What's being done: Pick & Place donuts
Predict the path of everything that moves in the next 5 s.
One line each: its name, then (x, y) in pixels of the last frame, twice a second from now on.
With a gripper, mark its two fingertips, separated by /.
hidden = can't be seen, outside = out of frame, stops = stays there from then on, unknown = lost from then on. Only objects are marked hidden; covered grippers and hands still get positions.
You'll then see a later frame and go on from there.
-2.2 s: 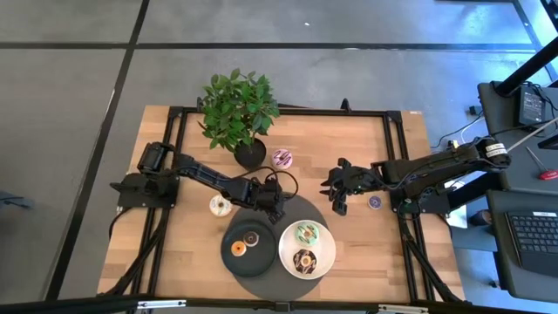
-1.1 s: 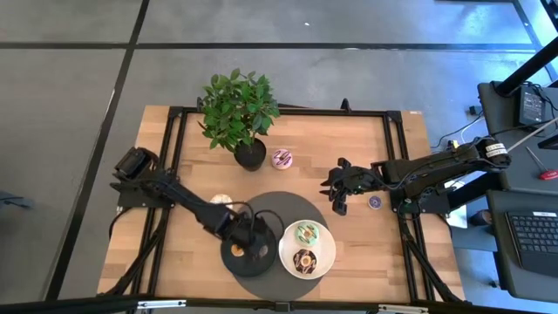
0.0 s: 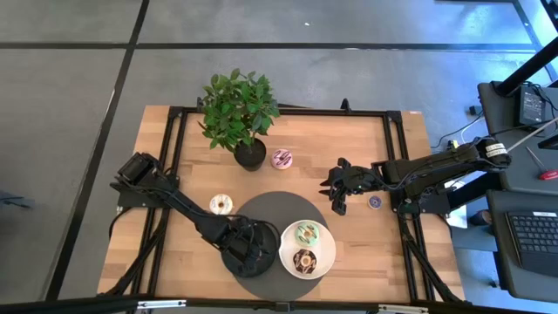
white sprinkled donut: (221, 205) (221, 205) (221, 205) (221, 205) (221, 205) hidden hidden hidden (296, 233) (302, 252) (297, 248)
robot's left gripper: (254, 250)/(254, 251) (251, 248)/(252, 249) (252, 245)/(253, 250) (230, 225)/(234, 231) (224, 211)/(229, 216) (227, 208)/(231, 211) (228, 208)/(230, 210) (247, 207)/(247, 207) (294, 236)/(294, 236) (302, 253)/(302, 253) (297, 251)/(297, 251)

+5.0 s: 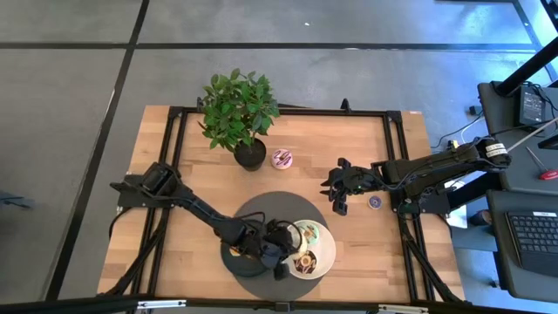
pink drizzled donut: (282, 159) (282, 159) (282, 159) (282, 159) (282, 159) (282, 159) (282, 159) (282, 159) hidden (308, 215) (318, 238)
robot's left gripper: (297, 251)/(297, 251) (294, 250)/(294, 250) (293, 246)/(295, 252) (270, 217)/(273, 223) (250, 199)/(253, 205) (246, 187)/(249, 193) stops
robot's right gripper: (320, 192)/(321, 186) (320, 192)/(321, 186) (320, 192)/(321, 186) (315, 187)/(315, 180) (291, 166)/(292, 159) (280, 171)/(281, 159) (282, 171)/(283, 158) (283, 169)/(284, 162) (286, 182)/(286, 181) (312, 228)/(312, 227) (323, 248)/(323, 247)

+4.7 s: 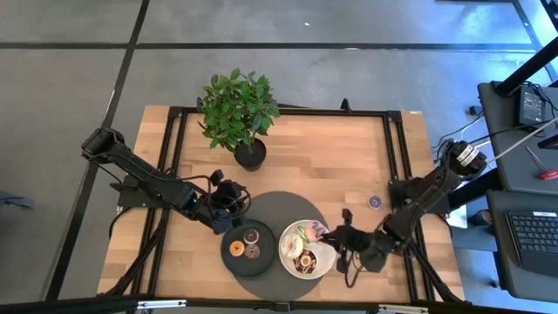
pink drizzled donut: (316, 232) (319, 241) (322, 248) (322, 250) stops
robot's left gripper: (247, 188)/(251, 194) (248, 188)/(251, 194) (251, 182)/(254, 189) (251, 183)/(254, 189) (252, 184)/(255, 190) (253, 184)/(256, 190) (253, 186)/(256, 192) (254, 189)/(257, 195) (254, 190)/(257, 197) (254, 204)/(255, 210) (253, 207)/(255, 213)
robot's right gripper: (318, 238)/(318, 237) (322, 253)/(323, 252) (324, 254)/(324, 253) (324, 259)/(325, 251) (335, 243)/(339, 232) (371, 209)/(380, 202) (370, 206)/(376, 201) (372, 205)/(375, 202) (328, 199)/(328, 197) (287, 204)/(286, 203) (281, 213)/(281, 212)

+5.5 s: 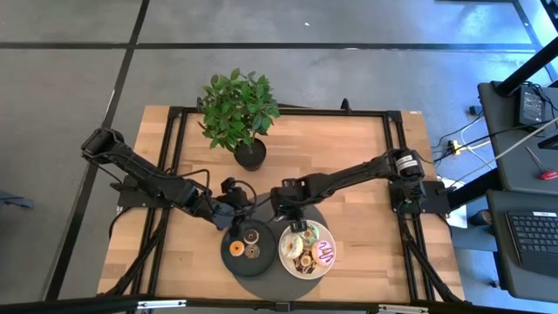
small purple donut: hidden (276, 214) (276, 214) (276, 214) (276, 214) (273, 220) (260, 236) (248, 247) stops
robot's left gripper: (254, 205)/(256, 211) (269, 205)/(270, 212) (280, 208)/(281, 214) (279, 207)/(280, 212) (278, 210)/(279, 212) (277, 211)/(277, 211) (259, 233)/(259, 233) (250, 243)/(250, 243) (248, 241)/(248, 241) (248, 241)/(248, 242) (250, 232)/(251, 237)
robot's right gripper: (287, 215)/(286, 209) (316, 193)/(317, 186) (329, 185)/(330, 179) (327, 185)/(329, 179) stops

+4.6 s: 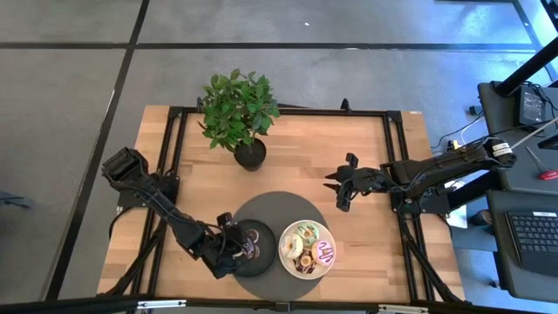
robot's left gripper: (248, 240)/(248, 242) (251, 226)/(252, 231) (253, 198)/(254, 203) (230, 179)/(231, 185) (217, 167)/(218, 172) (221, 166)/(221, 171) (221, 161)/(221, 166) stops
robot's right gripper: (324, 184)/(325, 178) (323, 186)/(325, 180) (333, 190)/(334, 183) (343, 183)/(344, 177) (348, 173)/(349, 168) (350, 167)/(351, 162) (350, 164)/(351, 158) (349, 169)/(350, 163) stops

